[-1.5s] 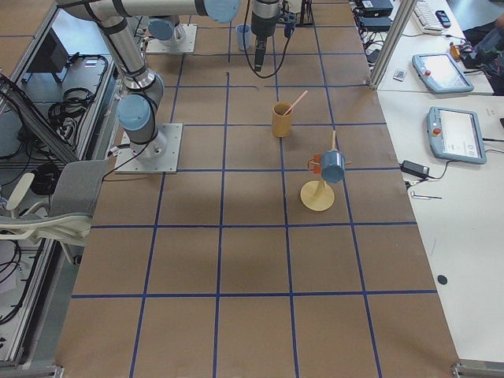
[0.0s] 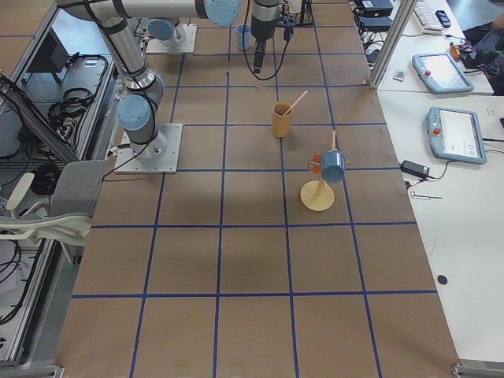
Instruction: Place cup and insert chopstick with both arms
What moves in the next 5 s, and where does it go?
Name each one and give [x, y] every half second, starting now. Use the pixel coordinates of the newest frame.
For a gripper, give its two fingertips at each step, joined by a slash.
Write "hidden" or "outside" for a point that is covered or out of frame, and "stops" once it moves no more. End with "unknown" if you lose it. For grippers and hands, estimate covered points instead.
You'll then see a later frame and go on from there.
right gripper: [257, 74]/[257, 71] [257, 74]/[257, 71] [257, 75]/[257, 72] [262, 77]/[263, 74] [274, 82]/[274, 78] [285, 88]/[285, 84] [294, 101]/[294, 96] [300, 105]/[299, 100] [302, 102]/[302, 98] [305, 99]/[304, 96] [308, 94]/[307, 91]

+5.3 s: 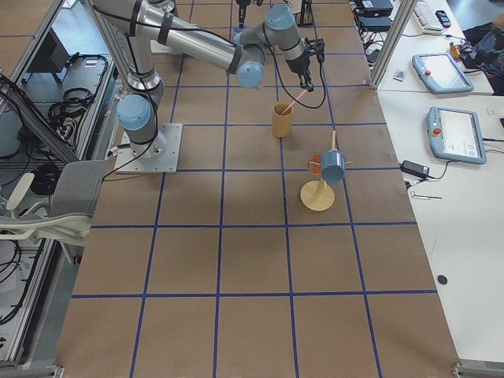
light blue cup: [244, 37] [256, 49] [269, 60] [274, 70] [276, 73] stops
pink chopstick: [291, 105] [291, 93] [291, 82] [291, 79] [291, 79] [291, 79] [291, 73] [290, 51] [287, 37] [284, 38] [289, 42]
right gripper: [310, 91]/[310, 88] [312, 78]/[311, 76] [313, 66]/[312, 64] [313, 63]/[313, 61] [313, 63]/[313, 61] [313, 63]/[313, 61] [313, 56]/[312, 54] [307, 30]/[306, 28] [301, 15]/[300, 12] [297, 17]/[296, 15] [301, 22]/[300, 19]
left gripper: [241, 29]/[242, 27] [254, 40]/[254, 38] [267, 51]/[267, 49] [272, 60]/[272, 58] [277, 55]/[277, 52] [283, 42]/[283, 38] outside outside outside outside outside

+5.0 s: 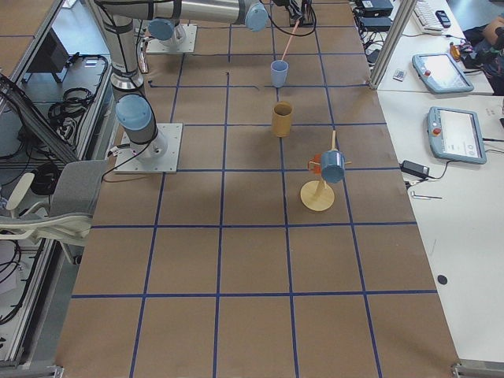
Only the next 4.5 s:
pink chopstick: [289, 43] [288, 50] [288, 57] [287, 64] stops
right gripper: [302, 22]/[301, 19] [302, 23]/[301, 19] [303, 23]/[302, 19] [304, 24]/[302, 20] [289, 45]/[288, 41] [274, 59]/[274, 55] [267, 63]/[267, 59] [267, 65]/[267, 61] stops

